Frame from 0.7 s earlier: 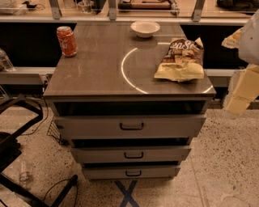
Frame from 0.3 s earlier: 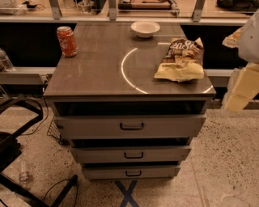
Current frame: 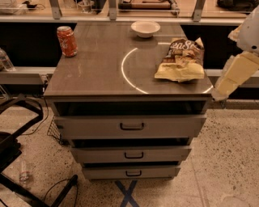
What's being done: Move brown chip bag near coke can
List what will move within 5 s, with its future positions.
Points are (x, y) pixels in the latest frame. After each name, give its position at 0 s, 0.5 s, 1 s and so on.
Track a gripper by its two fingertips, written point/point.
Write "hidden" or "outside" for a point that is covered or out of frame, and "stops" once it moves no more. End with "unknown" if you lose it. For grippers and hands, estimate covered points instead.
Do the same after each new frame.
brown chip bag: (181, 61) (181, 61) (181, 61) (181, 61) (181, 61) (181, 61) (181, 59) (182, 58) (182, 57) (184, 54) (186, 46)
robot gripper with yellow fingers: (217, 99)/(214, 91) (208, 74)/(207, 70) (201, 53)/(202, 51) (194, 47)/(195, 45) (180, 53)/(181, 50) (162, 66)/(166, 61) (156, 75)/(161, 67) (155, 77)/(162, 68) (160, 74)/(165, 67) (166, 68)/(168, 63) (171, 57)/(173, 53)

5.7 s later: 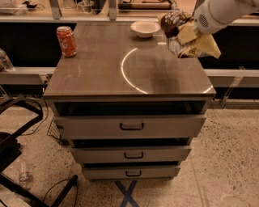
brown chip bag: (188, 36) (181, 29) (173, 23) (151, 20) (129, 17) (115, 19) (107, 23) (105, 23) (106, 25) (107, 29) (107, 35)
robot gripper with yellow fingers: (179, 42)/(180, 39) (172, 35)/(174, 33) (166, 29)/(167, 27) (145, 25)/(147, 24) (125, 21)/(127, 20) (112, 24)/(115, 23) (106, 28)/(108, 26) (104, 28)/(107, 27) (103, 29)/(106, 26) (103, 30)/(107, 26) (103, 30)/(108, 25)

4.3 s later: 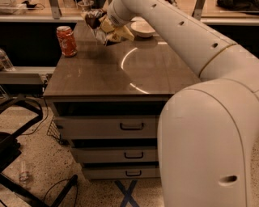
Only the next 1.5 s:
brown chip bag: (107, 27) (107, 33) (107, 38) (106, 42)

